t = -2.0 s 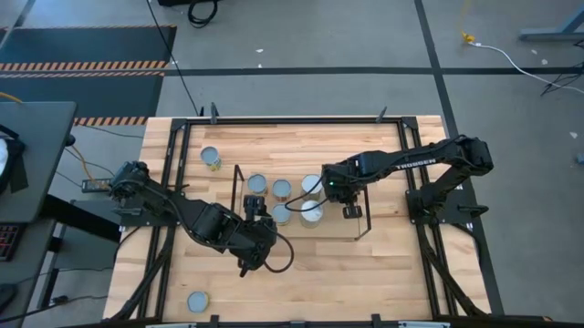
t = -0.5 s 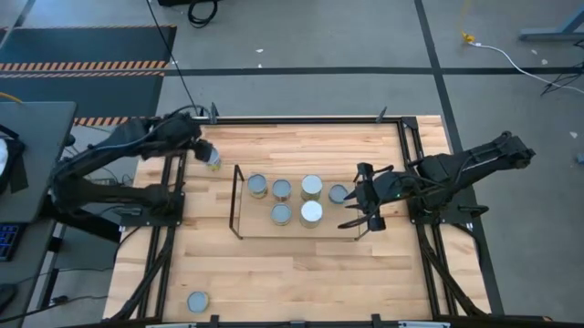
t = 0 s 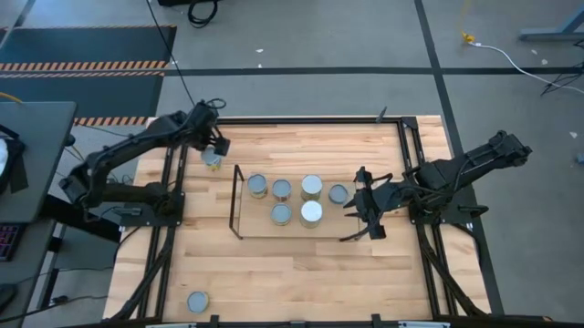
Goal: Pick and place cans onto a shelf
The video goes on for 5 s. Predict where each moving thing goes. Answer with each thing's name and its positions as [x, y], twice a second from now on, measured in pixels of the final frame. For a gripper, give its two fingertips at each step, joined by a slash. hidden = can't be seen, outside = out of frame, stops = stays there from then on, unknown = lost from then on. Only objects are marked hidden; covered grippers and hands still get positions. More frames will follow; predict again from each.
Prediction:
tall can with colorful label: [211, 159] [211, 159] [211, 159] [211, 159] [211, 159] [211, 159] [211, 159] [211, 159] [211, 156] [216, 147] [246, 161]
robot's left gripper: [206, 141]/[223, 147] [212, 132]/[228, 139] [210, 124]/[226, 132] [212, 106]/[229, 115] [205, 122]/[225, 131] [204, 142]/[225, 149] [200, 152]/[221, 157] [203, 155]/[223, 160] [207, 155]/[221, 159] [210, 132]/[225, 140] [228, 126]/[241, 138]
robot's right gripper: [345, 216]/[344, 208] [344, 211]/[343, 203] [342, 212]/[340, 203] [343, 214]/[341, 204] [343, 216]/[341, 203] [343, 215]/[341, 202] [343, 216]/[341, 203] [343, 216]/[341, 203] [343, 214]/[341, 201] [342, 211]/[341, 198] [339, 209]/[338, 191]

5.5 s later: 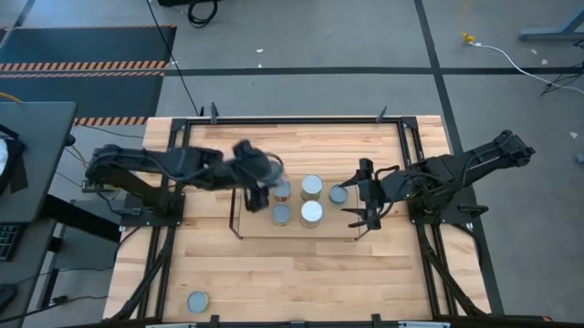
tall can with colorful label: [274, 174] [299, 214] [312, 224] [317, 228] [318, 227] [318, 226] [319, 226] [329, 215] [341, 216] [329, 219] [295, 217]
robot's left gripper: [269, 161]/[276, 180] [298, 203]/[296, 222] [317, 214]/[315, 233] [322, 218]/[319, 238] [322, 217]/[319, 238] [323, 216]/[319, 239] [323, 219]/[319, 239] [318, 211]/[313, 241] [260, 179]/[262, 211] [239, 169]/[246, 201] [229, 157]/[236, 188]
robot's right gripper: [342, 210]/[339, 188] [330, 233]/[322, 214] [327, 245]/[318, 232] [325, 240]/[319, 231] [323, 236]/[321, 234] [323, 236]/[322, 234] [323, 236]/[322, 234] [327, 231]/[327, 230] [343, 225]/[343, 223] [335, 227]/[335, 226] [280, 231]/[280, 230]

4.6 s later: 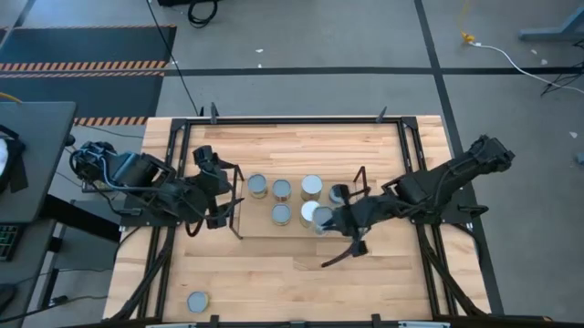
tall can with colorful label: [323, 220] [285, 216] [255, 213] stops
robot's left gripper: [237, 167]/[244, 198] [225, 153]/[232, 184] [216, 146]/[223, 178] [215, 146]/[223, 178] [214, 146]/[222, 178] [215, 154]/[220, 185] [204, 181]/[206, 212] [181, 254]/[183, 280] [179, 297]/[179, 309] [190, 315]/[190, 316] [224, 310]/[224, 310]
robot's right gripper: [325, 229]/[325, 228] [268, 230]/[267, 228] [252, 221]/[252, 220] [252, 221]/[252, 219] [253, 224]/[253, 218] [255, 223]/[254, 217] [256, 226]/[255, 220] [266, 266]/[264, 258] [272, 284]/[271, 276] [281, 293]/[279, 285] [294, 289]/[292, 280]

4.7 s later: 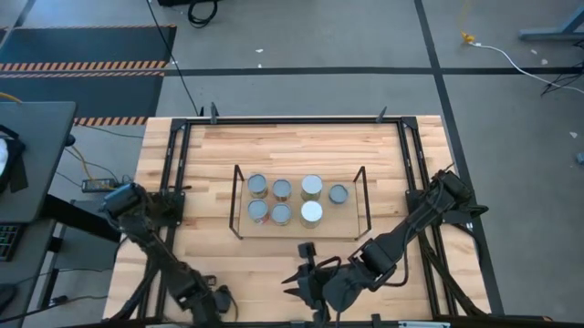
short can with green label: hidden hidden hidden [394, 241] hidden hidden hidden hidden [381, 270] hidden hidden
robot's left gripper: [213, 314]/[213, 315] [252, 295]/[252, 296] [239, 292]/[239, 292] [235, 287]/[235, 287] [248, 276]/[248, 276] [248, 277]/[248, 278] [251, 267]/[250, 274] [255, 254]/[254, 272] [259, 243]/[260, 262] [261, 236]/[262, 254] [261, 234]/[262, 251]
robot's right gripper: [284, 292]/[283, 284] [295, 286]/[293, 276] [303, 283]/[301, 273] [378, 268]/[382, 253] [399, 237]/[408, 229] [384, 264]/[390, 255] [377, 289]/[378, 272] [379, 289]/[380, 263] [384, 287]/[379, 261] [385, 284]/[376, 259] [379, 288]/[369, 271]

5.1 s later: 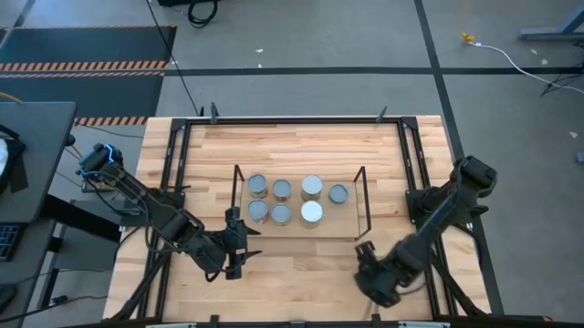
robot's right gripper: [371, 289]/[362, 270] [338, 233]/[336, 213] [339, 231]/[337, 212] [339, 231]/[337, 210] [334, 231]/[333, 210] [336, 232]/[333, 211] [338, 228]/[334, 207] [343, 231]/[339, 210] [342, 239]/[340, 218] stops

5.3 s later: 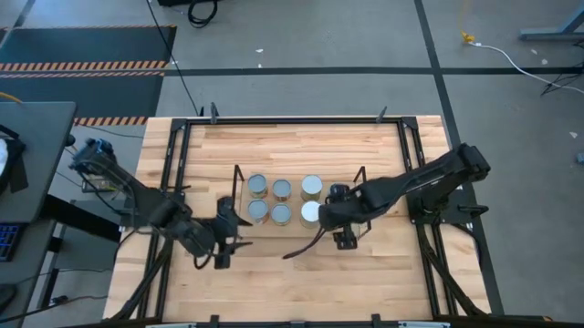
robot's left gripper: [254, 227]/[254, 245] [249, 202]/[248, 220] [226, 170]/[228, 186] [211, 166]/[213, 179] [220, 178]/[220, 181] [224, 184]/[224, 185] [225, 193]/[225, 193] [226, 197]/[226, 197] stops
robot's right gripper: [334, 236]/[331, 213] [320, 205]/[317, 180] [332, 194]/[327, 171] [366, 177]/[365, 164] [378, 178]/[376, 170] [371, 179]/[371, 178] [366, 183]/[366, 181] [364, 182]/[363, 182] [363, 181]/[363, 180] [363, 183]/[363, 182] [365, 188]/[365, 187]

